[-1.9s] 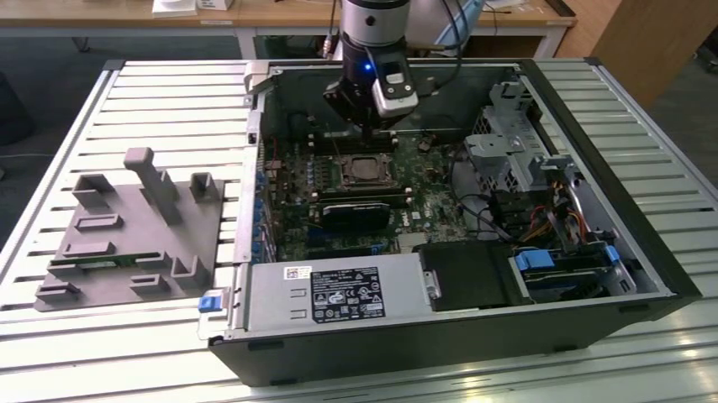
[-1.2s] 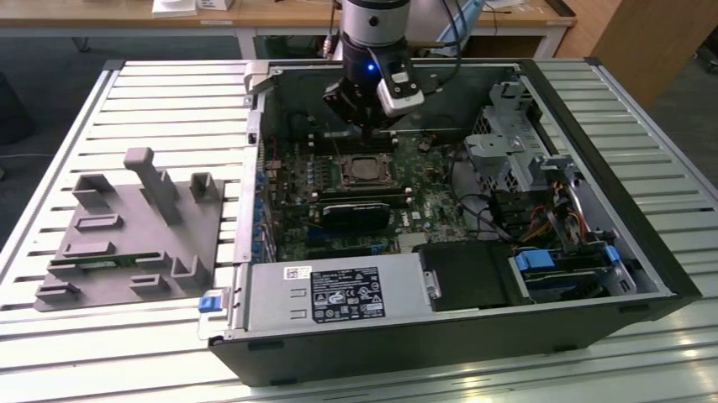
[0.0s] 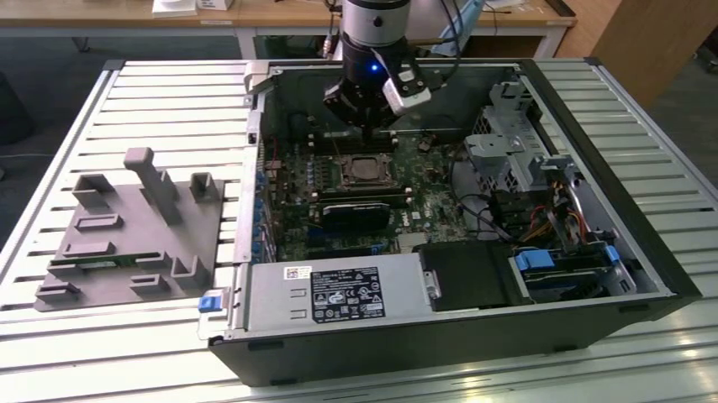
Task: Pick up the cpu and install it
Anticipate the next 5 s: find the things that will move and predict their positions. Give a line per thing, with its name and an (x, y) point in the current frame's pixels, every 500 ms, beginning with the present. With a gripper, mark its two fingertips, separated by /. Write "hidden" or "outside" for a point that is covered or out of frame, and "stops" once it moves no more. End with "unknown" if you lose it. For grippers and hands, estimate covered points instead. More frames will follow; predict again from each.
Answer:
gripper: (366, 158)/(366, 158) (365, 158)/(365, 158) (357, 159)/(357, 159) (349, 160)/(348, 160) (341, 160)/(341, 160) (335, 160)/(335, 160) (330, 159)/(330, 159) (325, 158)/(324, 158) (321, 155)/(321, 155) stops

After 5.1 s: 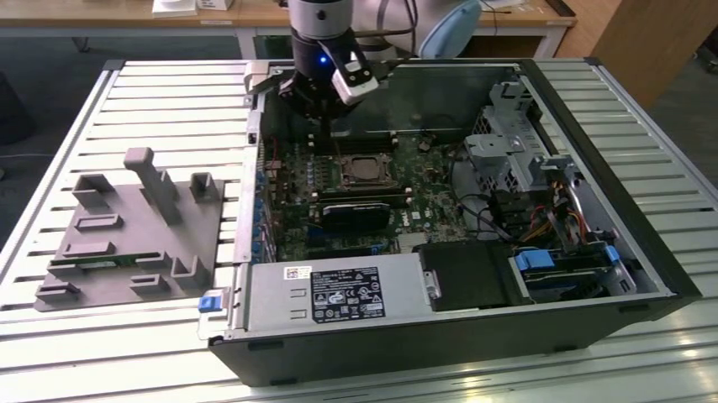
thin metal CPU socket lever: (337, 146) (342, 143) (349, 144) (358, 148) stops
gripper: (326, 150)/(326, 150) (336, 150)/(335, 150) (348, 150)/(348, 150) (350, 150)/(349, 150) (350, 150)/(349, 150) (350, 149)/(350, 149) (352, 151)/(352, 151) (356, 151)/(355, 151) (358, 153)/(358, 153) stops

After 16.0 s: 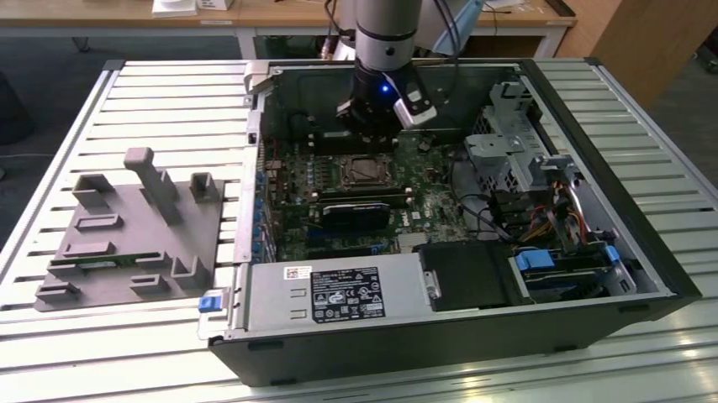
gripper: (373, 163)/(373, 163) (373, 157)/(373, 157) (373, 157)/(373, 157) (375, 163)/(374, 163) (376, 171)/(376, 171) (377, 175)/(377, 175) (378, 179)/(378, 179) (379, 183)/(379, 183) (379, 187)/(379, 187) (374, 189)/(374, 189) (367, 191)/(367, 191)

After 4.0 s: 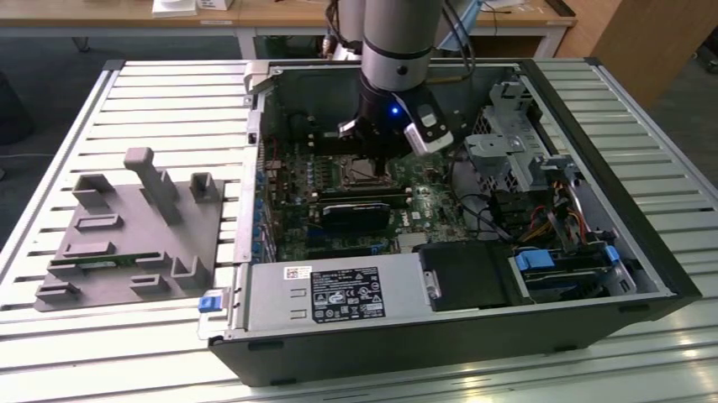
gripper: (379, 187)/(379, 187) (374, 189)/(374, 189) (367, 191)/(367, 191) (364, 193)/(364, 193) (363, 197)/(363, 197) (362, 198)/(362, 198) (357, 199)/(357, 199) (353, 200)/(352, 200) (352, 202)/(352, 202) stops

